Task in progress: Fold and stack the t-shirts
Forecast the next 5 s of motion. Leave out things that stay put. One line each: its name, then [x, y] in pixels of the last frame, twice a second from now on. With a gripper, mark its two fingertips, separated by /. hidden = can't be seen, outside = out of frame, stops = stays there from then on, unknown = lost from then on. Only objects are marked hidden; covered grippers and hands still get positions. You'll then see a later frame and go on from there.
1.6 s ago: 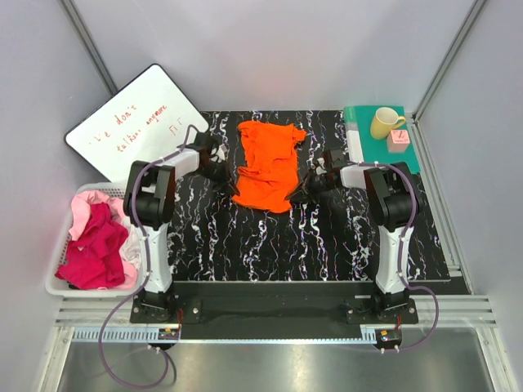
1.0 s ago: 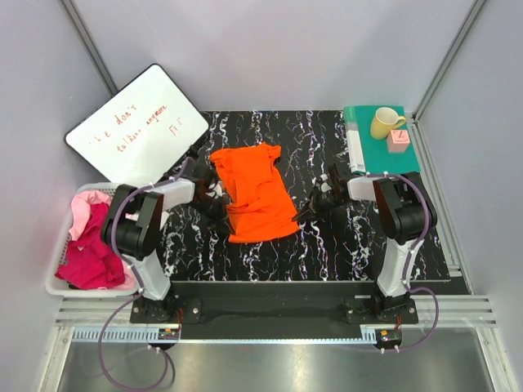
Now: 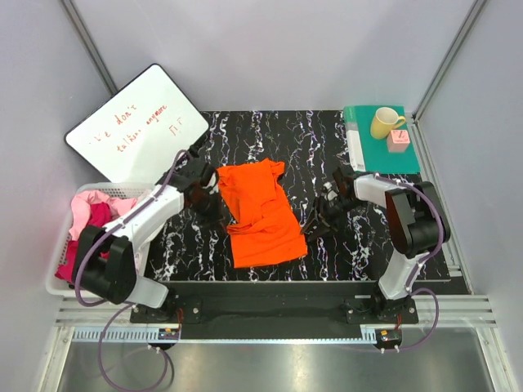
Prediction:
orange t-shirt: [260, 214] [260, 214] [261, 213] [261, 213] [261, 213] [261, 213] [261, 213] [261, 213] [261, 213] [271, 199] [273, 196]
robot's left gripper: [226, 231]/[226, 231] [242, 236]/[242, 236] [243, 233]/[243, 233] [247, 204]/[247, 204] [227, 200]/[230, 200] [218, 210]/[231, 207] [214, 187]/[231, 181] [212, 187]/[230, 179] [214, 181]/[232, 173] [215, 165]/[234, 157] [215, 169]/[236, 162]
robot's right gripper: [302, 233]/[308, 239] [299, 209]/[310, 215] [298, 208]/[314, 216] [298, 208]/[315, 217] [299, 214]/[320, 223] [291, 183]/[310, 191] [279, 164]/[295, 172] [270, 168]/[279, 173] [273, 175]/[273, 175] [295, 166]/[295, 166] [296, 154]/[314, 163]

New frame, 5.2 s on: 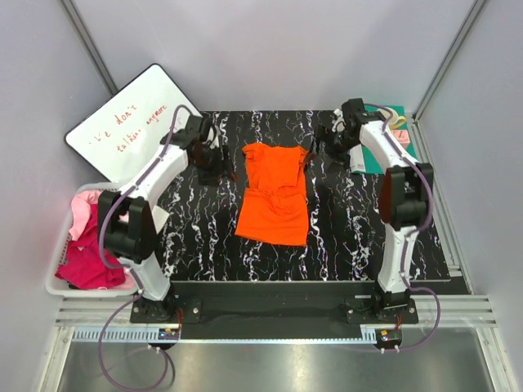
orange t-shirt: [274, 195] [274, 195] [274, 195] [275, 196] [275, 196] [275, 193] [275, 190] [277, 182] [278, 179] stops
robot's left gripper: [219, 185]/[236, 180] [226, 225]/[241, 220] [235, 232]/[249, 226] [238, 232]/[250, 227] [246, 232]/[246, 232] [241, 234]/[241, 234] [244, 211]/[244, 211] [251, 178]/[252, 178] [254, 172]/[257, 170] [243, 164]/[261, 153] [256, 173]/[257, 173]
robot's right gripper: [305, 163]/[325, 172] [306, 226]/[318, 238] [287, 226]/[297, 237] [291, 235]/[301, 246] [297, 243]/[297, 243] [303, 248]/[303, 248] [299, 211]/[299, 211] [306, 179]/[306, 179] [302, 174]/[302, 174] [296, 157]/[307, 165] [303, 146]/[316, 153]

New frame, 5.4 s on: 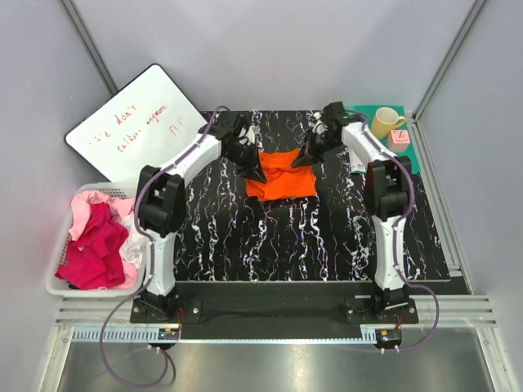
robot's left gripper: [266, 181]/[266, 181] [269, 185]/[269, 185] [269, 169]/[269, 169] [277, 166]/[277, 166] [271, 168]/[271, 168] [270, 149]/[270, 149] [268, 147]/[268, 147] [278, 169]/[278, 169] [275, 184]/[275, 184] [271, 194]/[271, 194] [264, 193]/[264, 193]
robot's right gripper: [292, 167]/[292, 167] [275, 155]/[275, 155] [279, 150]/[279, 150] [296, 152]/[296, 152] [294, 171]/[294, 171] [289, 163]/[289, 163] [289, 161]/[289, 161] [289, 153]/[289, 153] [293, 152]/[293, 152] [292, 173]/[292, 173] [289, 168]/[289, 168]

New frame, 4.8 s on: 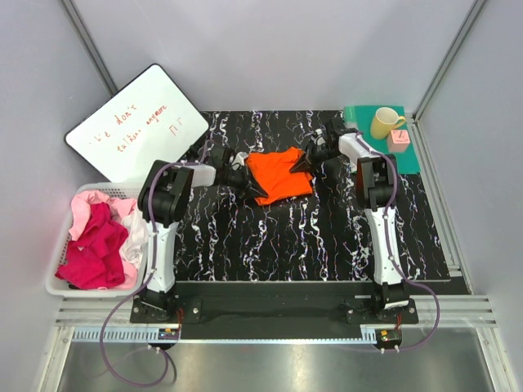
robot's left gripper: [267, 195]/[267, 195] [267, 166]/[267, 166] [270, 160]/[270, 160] [266, 157]/[266, 157] [263, 167]/[263, 167] [263, 171]/[263, 171] [260, 158]/[260, 158] [258, 156]/[258, 156] [233, 154]/[246, 144] [223, 201]/[241, 189] [234, 194]/[251, 183]
robot's right gripper: [291, 172]/[291, 172] [289, 163]/[289, 163] [285, 146]/[285, 146] [286, 150]/[286, 150] [287, 147]/[287, 147] [286, 163]/[286, 163] [284, 156]/[284, 156] [287, 155]/[288, 156] [306, 139]/[321, 149] [305, 182]/[322, 193] [297, 171]/[312, 185]

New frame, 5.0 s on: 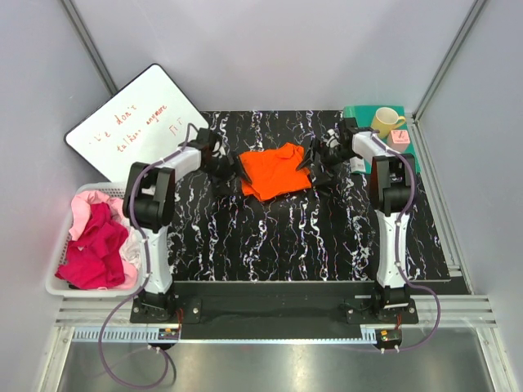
orange t-shirt: [274, 173] [275, 180] [276, 193] [276, 227] stops
robot's left gripper: [234, 194]/[251, 183] [255, 188]/[256, 187] [251, 206]/[251, 206] [240, 244]/[246, 241] [226, 233]/[248, 227] [233, 216]/[247, 212] [234, 215]/[247, 212] [234, 217]/[247, 214] [238, 217]/[243, 216] [241, 217]/[241, 217] [235, 216]/[245, 214]
robot's right gripper: [297, 171]/[312, 185] [298, 186]/[299, 187] [302, 209]/[302, 209] [306, 247]/[310, 250] [302, 224]/[323, 233] [307, 212]/[313, 213] [302, 203]/[308, 205] [301, 204]/[306, 206] [299, 211]/[299, 211] [300, 204]/[300, 204] [302, 201]/[304, 201]

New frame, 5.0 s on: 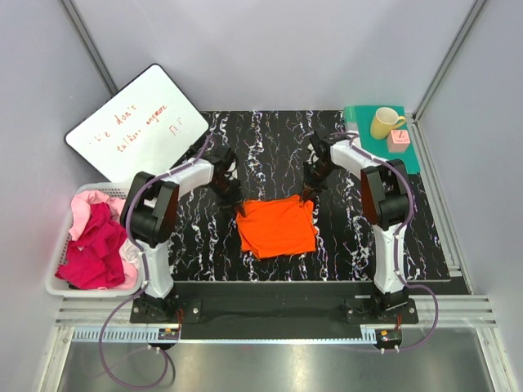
orange t-shirt: [277, 227] [277, 227] [277, 226] [277, 226] [277, 226] [284, 224] [311, 209] [334, 208] [356, 212] [379, 213] [387, 213]
robot's left gripper: [237, 216]/[244, 214] [223, 194]/[246, 189] [213, 219]/[237, 215] [211, 227]/[235, 222] stops
robot's right gripper: [302, 201]/[303, 201] [300, 175]/[325, 179] [311, 226]/[331, 230] [302, 230]/[318, 234] [307, 234]/[307, 234] [312, 233]/[312, 233] [342, 202]/[342, 202] [358, 219]/[358, 219] [388, 220]/[388, 220] [416, 225]/[416, 225] [417, 210]/[433, 212]

